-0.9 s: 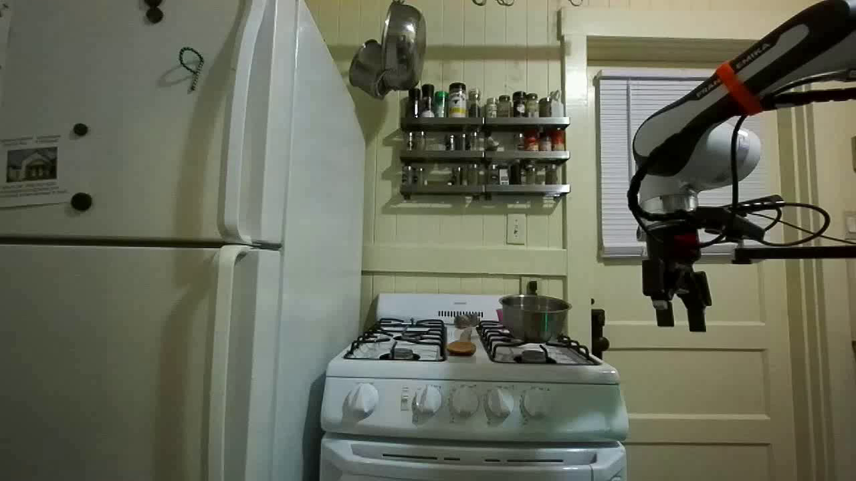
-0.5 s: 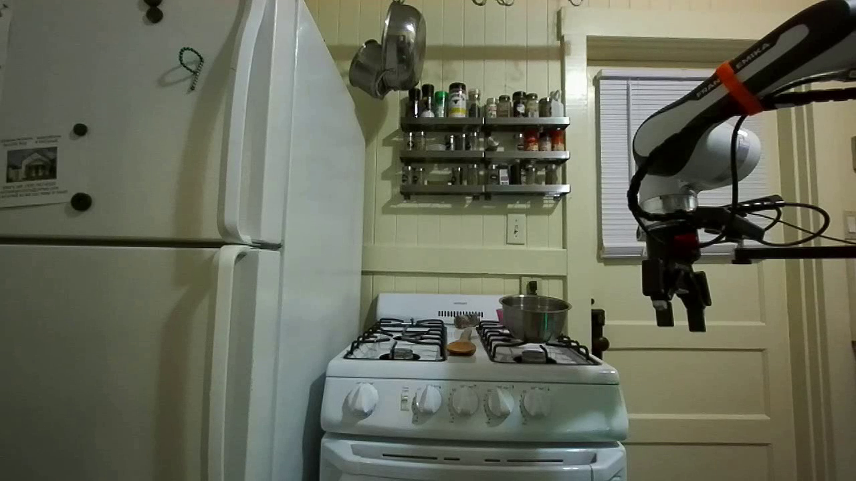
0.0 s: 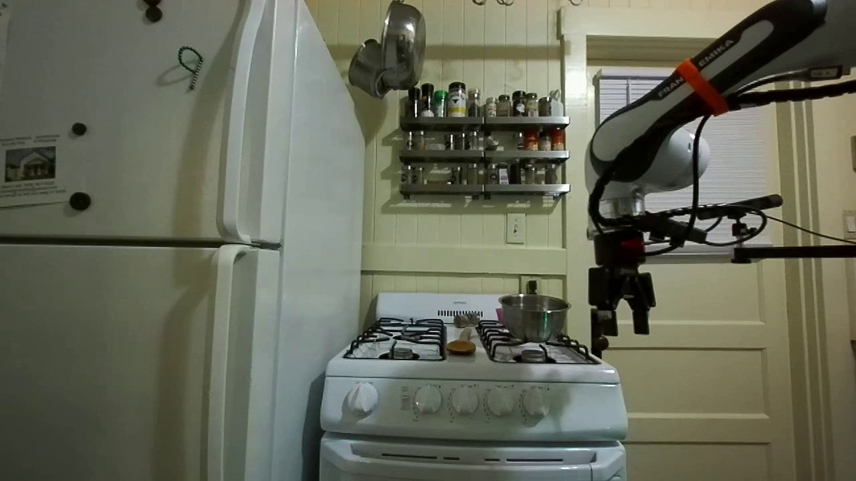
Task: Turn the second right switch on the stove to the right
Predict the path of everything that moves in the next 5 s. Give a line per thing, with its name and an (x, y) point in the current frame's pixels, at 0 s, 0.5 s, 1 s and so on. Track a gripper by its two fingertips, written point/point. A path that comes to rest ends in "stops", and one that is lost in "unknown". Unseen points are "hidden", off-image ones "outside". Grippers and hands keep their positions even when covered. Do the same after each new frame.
gripper: (642, 335)/(614, 337) (612, 339)/(582, 345) (590, 339)/(561, 346) (554, 352)/(529, 362) (522, 370)/(503, 376) (509, 381)/(492, 387) (509, 387)/(492, 392) (510, 393)/(495, 397) (504, 395)/(498, 396) (507, 394)/(500, 394) (527, 374)/(504, 368)

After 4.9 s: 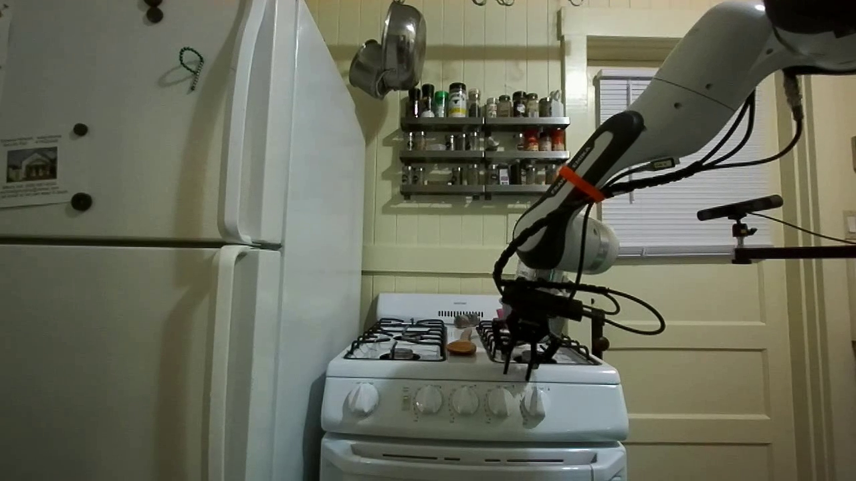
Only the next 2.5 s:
gripper: (525, 379)/(506, 374) (535, 339)/(491, 326) (572, 298)/(524, 297) (586, 272)/(543, 281) stops

